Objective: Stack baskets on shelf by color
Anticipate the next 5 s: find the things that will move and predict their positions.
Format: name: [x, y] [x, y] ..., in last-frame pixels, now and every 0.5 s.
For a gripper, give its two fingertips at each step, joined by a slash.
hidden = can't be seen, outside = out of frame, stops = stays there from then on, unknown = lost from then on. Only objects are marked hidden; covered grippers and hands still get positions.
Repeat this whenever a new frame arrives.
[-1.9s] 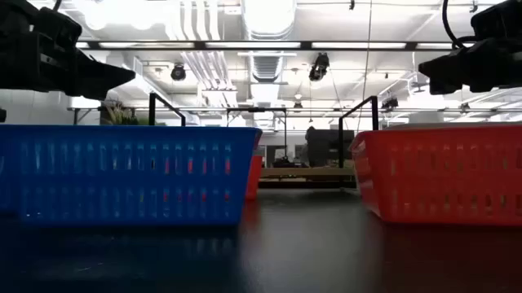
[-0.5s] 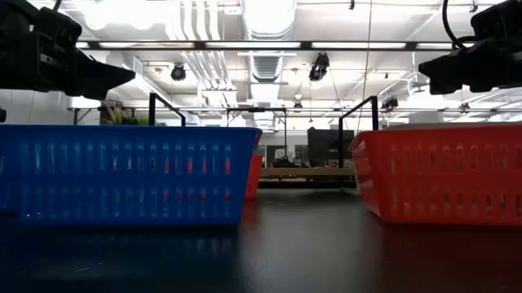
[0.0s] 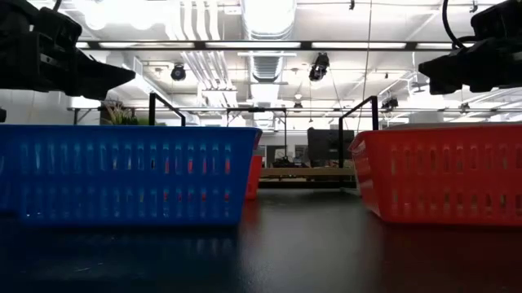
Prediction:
left gripper: [135, 74]/[134, 77] [135, 74]/[134, 77] [135, 74]/[134, 77] [135, 71]/[133, 74] [134, 63]/[133, 67] [122, 13]/[121, 17] outside outside outside outside outside
right gripper: [418, 67]/[419, 69] [418, 67]/[419, 69] [415, 71]/[416, 73] [414, 61]/[414, 63] [413, 34]/[414, 36] [409, 5]/[410, 7] outside outside outside [235, 18]/[238, 23] [239, 55]/[247, 59]

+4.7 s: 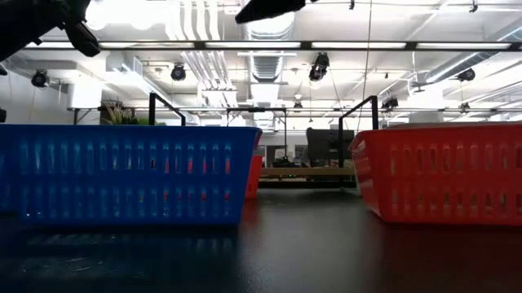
red slotted plastic basket: [210, 177] [210, 177] [210, 177] [217, 156] [228, 122] [238, 99] [242, 120] [247, 140] [250, 153] [242, 153] [225, 152]
right gripper: [235, 18]/[238, 23] [242, 79]/[253, 84] [249, 141]/[267, 145] [252, 146]/[269, 150] [252, 114]/[262, 117] [252, 90]/[256, 92] [250, 98]/[253, 100] [248, 106]/[251, 108] [258, 114]/[260, 116] [269, 129]/[270, 130] [259, 142]/[261, 143]

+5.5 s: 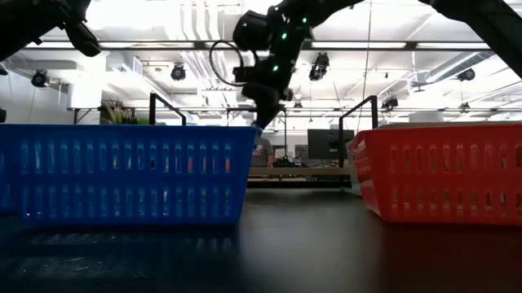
red slotted plastic basket: [214, 152] [210, 152] [195, 151] stops
right gripper: [251, 138]/[254, 139] [232, 155]/[235, 156] [228, 151]/[231, 153] [237, 142]/[241, 143] [183, 120]/[186, 123] [198, 139]/[202, 141] [204, 136]/[208, 138] [209, 111]/[213, 114] [230, 69]/[234, 72] [258, 60]/[261, 64] [253, 53]/[257, 58]

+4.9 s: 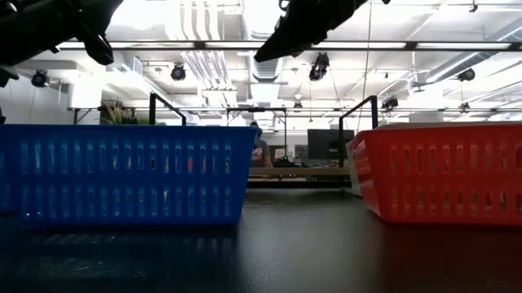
blue slotted plastic basket: [130, 175] [130, 175] [130, 175] [130, 175] [151, 173] [203, 142] [248, 95] [266, 121] [267, 136] [262, 142] [262, 145]
right gripper: [254, 58]/[258, 62] [249, 36]/[253, 40] [242, 52]/[258, 54] [236, 110]/[267, 109] [244, 152]/[265, 154] [248, 117]/[257, 120] [258, 59]/[266, 62] [260, 96]/[265, 99] [254, 119]/[257, 121] [248, 127]/[252, 129] [248, 129]/[251, 131]

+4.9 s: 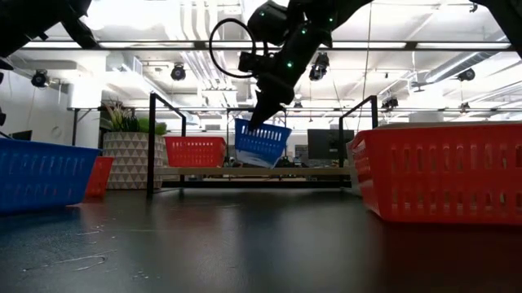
blue slotted plastic basket: [262, 143] [263, 151] [263, 151] [263, 151] [250, 152] stops
right gripper: [248, 129]/[251, 130] [247, 130]/[252, 133] [262, 98]/[265, 99] [291, 129]/[294, 131] [277, 139]/[280, 142] [284, 116]/[286, 119] [243, 85]/[247, 88] [260, 117]/[263, 119] [265, 120]/[268, 121] [259, 125]/[263, 127] [251, 127]/[255, 130]

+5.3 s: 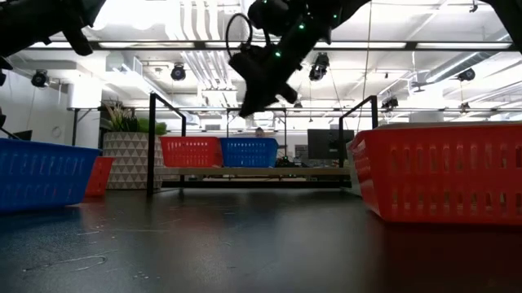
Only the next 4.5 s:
blue slotted plastic basket: [249, 152] [251, 153] [262, 151] [262, 151] [259, 151] stops
right gripper: [239, 115]/[243, 117] [235, 144]/[241, 146] [251, 142]/[257, 144] [296, 116]/[299, 118] [294, 128]/[297, 129] [292, 138]/[295, 140] [288, 128]/[292, 130] [284, 98]/[288, 101] [302, 77]/[306, 80] [327, 68]/[330, 72]

